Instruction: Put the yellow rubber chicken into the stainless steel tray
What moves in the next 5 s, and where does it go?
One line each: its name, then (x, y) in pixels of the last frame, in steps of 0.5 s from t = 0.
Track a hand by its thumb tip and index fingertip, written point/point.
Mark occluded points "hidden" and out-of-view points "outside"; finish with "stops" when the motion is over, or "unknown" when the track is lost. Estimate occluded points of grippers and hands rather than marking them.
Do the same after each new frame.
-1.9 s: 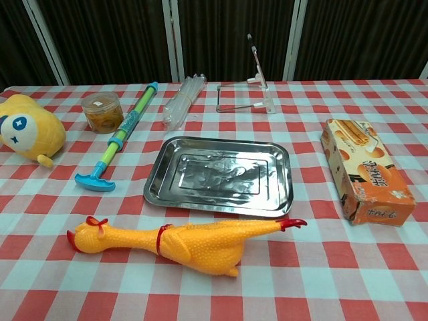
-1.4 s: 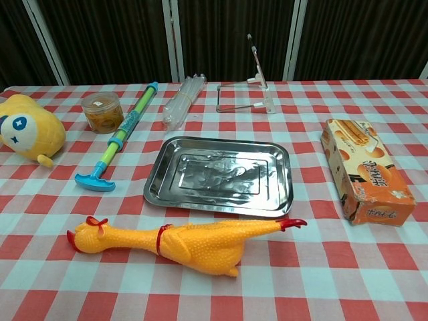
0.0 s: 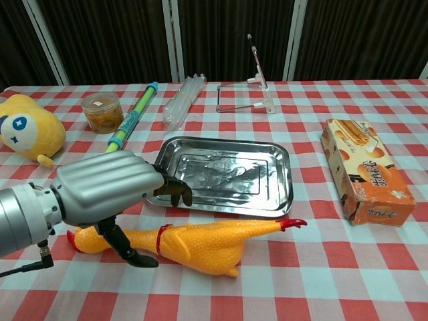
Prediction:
yellow rubber chicken: (185, 244) (185, 244) (185, 245) (176, 226) (164, 171) (187, 118) (234, 104) (264, 118) (267, 122) (268, 128) (268, 133)
left robot hand: (157, 265)/(189, 204) (170, 276)/(193, 221) (177, 266)/(192, 226) (175, 242)/(183, 208) (165, 186)/(176, 152) (189, 132)/(202, 93) (240, 118)/(253, 77) (278, 132)/(286, 94) (287, 134)/(288, 98) (287, 138)/(288, 102) (286, 144)/(286, 108)
right robot hand: outside outside outside outside outside outside (391, 158)/(331, 32) (367, 163)/(318, 55) (352, 182)/(302, 83) (335, 190)/(286, 96) (327, 188)/(280, 100)

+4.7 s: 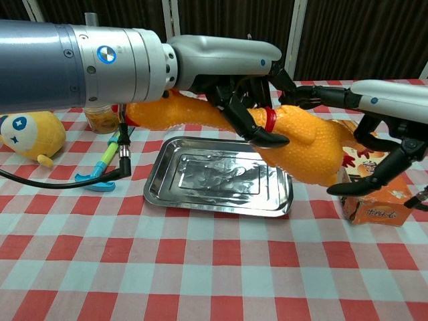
yellow rubber chicken: (269, 131) (267, 134) (269, 128) (269, 128) (272, 133) (270, 132) (270, 132) (274, 133) (273, 135) (268, 140) (246, 146)
left robot hand: (288, 141)/(289, 104) (285, 145)/(285, 111) (288, 136)/(286, 105) (288, 136)/(286, 106) (290, 142)/(288, 112) (286, 141)/(285, 110) (285, 141)/(283, 111) (290, 142)/(288, 112) (288, 146)/(286, 113) (283, 150)/(281, 118) (258, 156)/(258, 123)
right robot hand: (328, 191)/(281, 98) (326, 187)/(280, 102) (323, 191)/(302, 109) (320, 187)/(304, 111) (319, 190)/(302, 115) (322, 188)/(305, 115) (346, 200)/(303, 114) (340, 179)/(312, 116) (340, 166)/(311, 116) (341, 169)/(309, 121) (376, 191)/(323, 108)

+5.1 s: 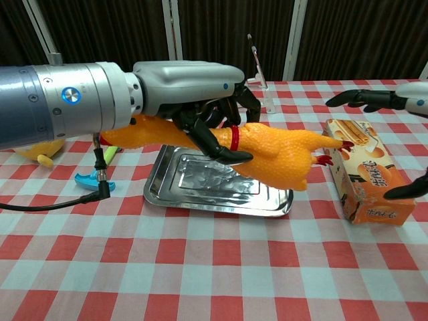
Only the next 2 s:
yellow rubber chicken: (241, 147) (199, 140) (204, 132) (232, 164) (231, 160)
left robot hand: (252, 157)/(252, 124) (208, 147)/(207, 120) (213, 138)/(207, 115) (217, 162)/(234, 114) (163, 133)/(181, 60)
right robot hand: (385, 196)/(327, 104) (427, 140)/(390, 53) outside outside outside

